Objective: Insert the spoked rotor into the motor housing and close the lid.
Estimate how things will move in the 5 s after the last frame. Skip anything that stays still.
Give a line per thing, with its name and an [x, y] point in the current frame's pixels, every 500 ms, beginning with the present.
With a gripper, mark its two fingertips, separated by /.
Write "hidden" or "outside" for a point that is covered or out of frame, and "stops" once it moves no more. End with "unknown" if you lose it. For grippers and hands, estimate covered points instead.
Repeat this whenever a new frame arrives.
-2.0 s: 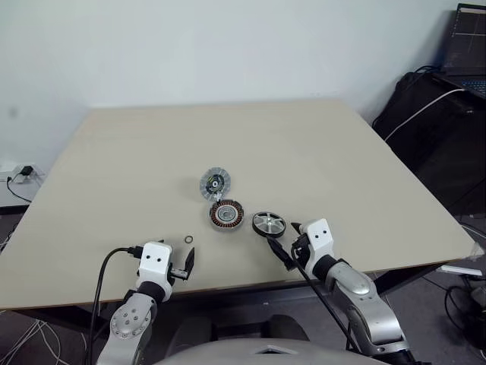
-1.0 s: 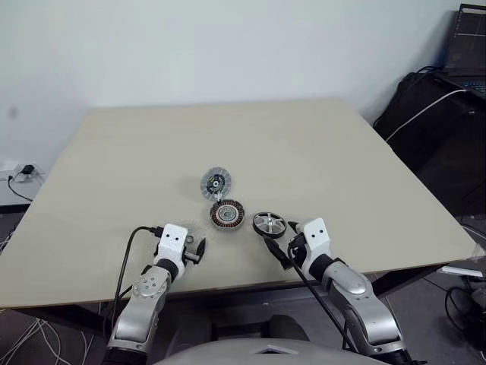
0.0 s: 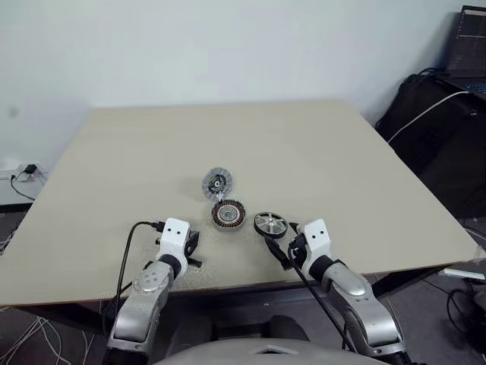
left gripper: [189, 233]/[197, 232] [219, 204]/[225, 202] [227, 213]/[232, 214] [229, 214]/[235, 215] [221, 203]/[226, 202] [192, 238]/[197, 237] [194, 237]/[199, 236] [196, 235]/[200, 235] [196, 236]/[201, 236] [198, 238]/[202, 237] [200, 239]/[204, 238]
right gripper: [264, 236]/[289, 223] [261, 235]/[283, 221] [261, 236]/[284, 221] [261, 234]/[284, 221] [260, 233]/[283, 220] [244, 211]/[250, 207] [228, 209]/[232, 206] [222, 212]/[227, 209] stops

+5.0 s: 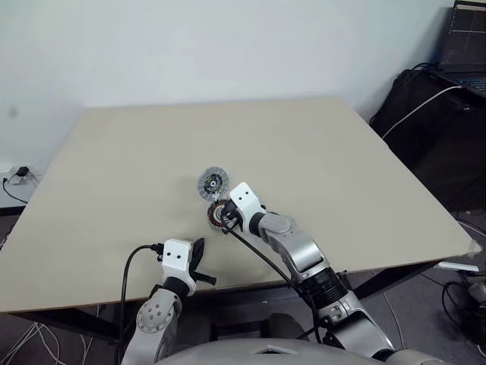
right gripper: [222, 214]/[227, 211] [213, 213]/[218, 210] [222, 214]/[227, 211] [219, 211]/[224, 208] [227, 217]/[232, 214] [228, 203]/[232, 200] [273, 211]/[277, 213] [274, 219]/[279, 225] [269, 221]/[273, 230] [267, 216]/[272, 227] [264, 219]/[268, 226]

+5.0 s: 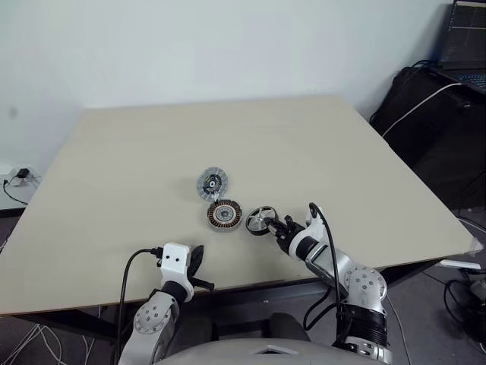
spoked rotor: [262, 221] [240, 214] [220, 202] [217, 204] [221, 206] [224, 211] stops
left gripper: [199, 246]/[204, 245] [199, 247]/[204, 246] [198, 247]/[203, 247] [196, 250]/[201, 249] [196, 251]/[200, 250] [195, 251]/[200, 250] [196, 243]/[200, 243] [191, 228]/[195, 227] [191, 224]/[195, 224] [194, 225]/[198, 224] [195, 224]/[199, 224]
right gripper: [264, 219]/[268, 226] [243, 213]/[247, 219] [223, 201]/[226, 207] [219, 201]/[223, 208] [223, 199]/[227, 209] [223, 196]/[230, 213] [230, 203]/[234, 208] [220, 196]/[226, 195] [220, 214]/[225, 211] [226, 215]/[230, 212] [226, 234]/[235, 207]

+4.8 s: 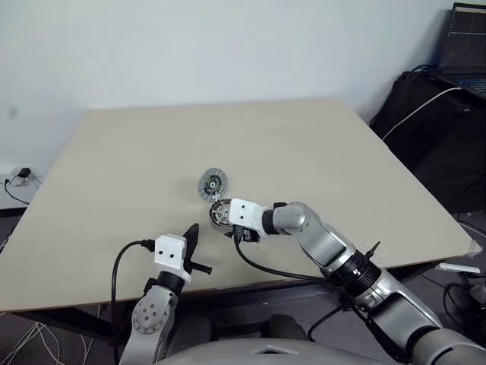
spoked rotor: [226, 213] [226, 213] [228, 213] [239, 217] [253, 223] [250, 226] [244, 229] [245, 230] [246, 230] [249, 228] [251, 227]
motor housing with copper coils: [226, 215] [226, 215] [228, 216] [239, 220] [253, 225] [250, 228] [244, 231] [245, 232] [246, 232] [249, 230] [250, 229]
grey lid with circuit board: [212, 185] [212, 185] [214, 185] [227, 188] [252, 193] [259, 195] [256, 195] [257, 197] [259, 198] [267, 199] [277, 204]
left gripper: [194, 224]/[199, 223] [195, 226]/[199, 225] [194, 227]/[199, 227] [195, 228]/[199, 228] [197, 230]/[202, 229] stops
right gripper: [226, 233]/[236, 208] [226, 235]/[233, 205] [227, 233]/[232, 202] [236, 235]/[244, 206] [245, 236]/[260, 211] [237, 234]/[261, 216] [220, 223]/[251, 203] [235, 234]/[253, 207] [254, 244]/[256, 216] stops

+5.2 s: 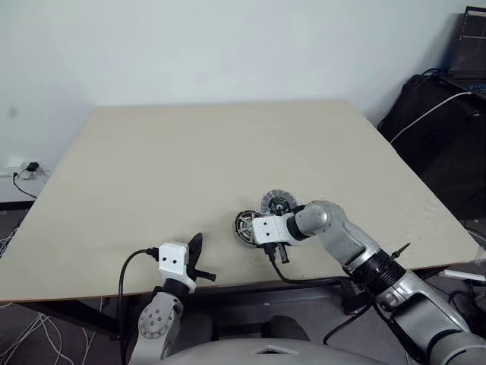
spoked rotor: [251, 227] [260, 226] [253, 225] [245, 225] [238, 226] [238, 226] [234, 226] [234, 226] hidden hidden hidden
motor housing with copper coils: [251, 229] [257, 227] [250, 227] [242, 227] [238, 228] [238, 228] stops
grey lid with circuit board: [279, 206] hidden hidden hidden [270, 219] [269, 219] [265, 218] [256, 216] [246, 218] [236, 220] [233, 222]
right gripper: [254, 245]/[258, 212] [251, 240]/[262, 211] [244, 238]/[257, 211] [234, 235]/[250, 209] [215, 227]/[241, 203] [265, 202]/[273, 195] [278, 225]/[285, 220] [258, 226]/[264, 224] [245, 227]/[254, 219] [231, 229]/[244, 215] [226, 228]/[243, 210]

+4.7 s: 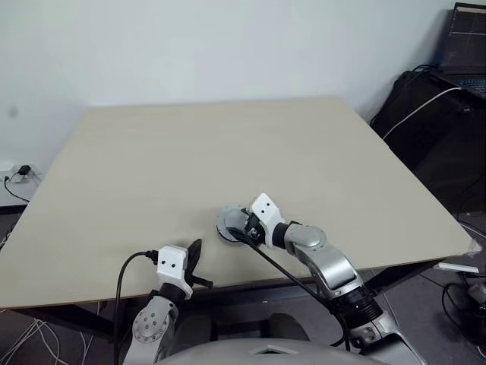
left gripper: [197, 240]/[201, 239] [197, 239]/[201, 238] [197, 239]/[201, 238] [197, 238]/[201, 237] [197, 239]/[201, 238] [197, 239]/[201, 239] [196, 238]/[201, 238] [192, 216]/[196, 215] [218, 205]/[221, 207] [230, 218]/[232, 221] [231, 222]/[234, 225]

